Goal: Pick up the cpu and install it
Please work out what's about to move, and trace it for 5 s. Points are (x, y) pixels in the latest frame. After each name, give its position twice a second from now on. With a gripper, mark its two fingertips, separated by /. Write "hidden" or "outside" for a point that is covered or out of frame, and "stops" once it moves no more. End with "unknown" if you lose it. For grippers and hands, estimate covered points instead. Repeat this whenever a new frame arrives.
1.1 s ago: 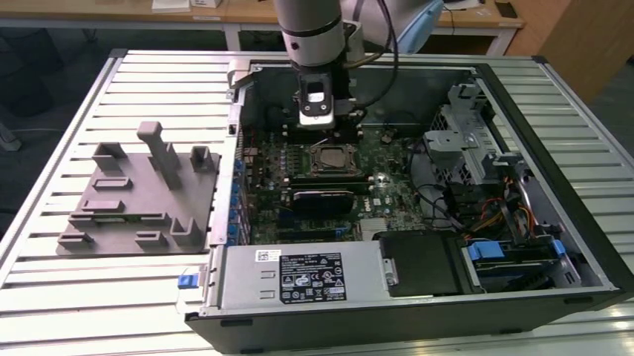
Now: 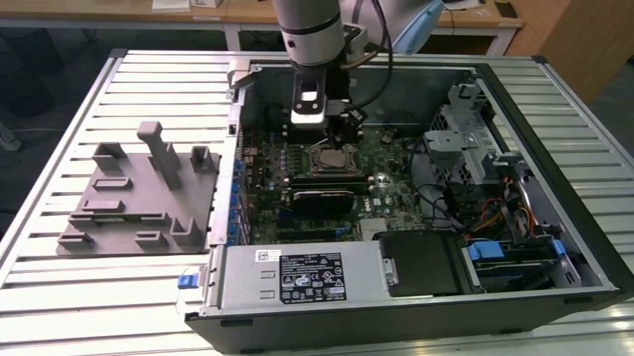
gripper: (338, 147)/(338, 147) (339, 141)/(338, 141) (339, 137)/(339, 137) (340, 132)/(340, 132) (341, 127)/(340, 127) (341, 123)/(341, 122) stops

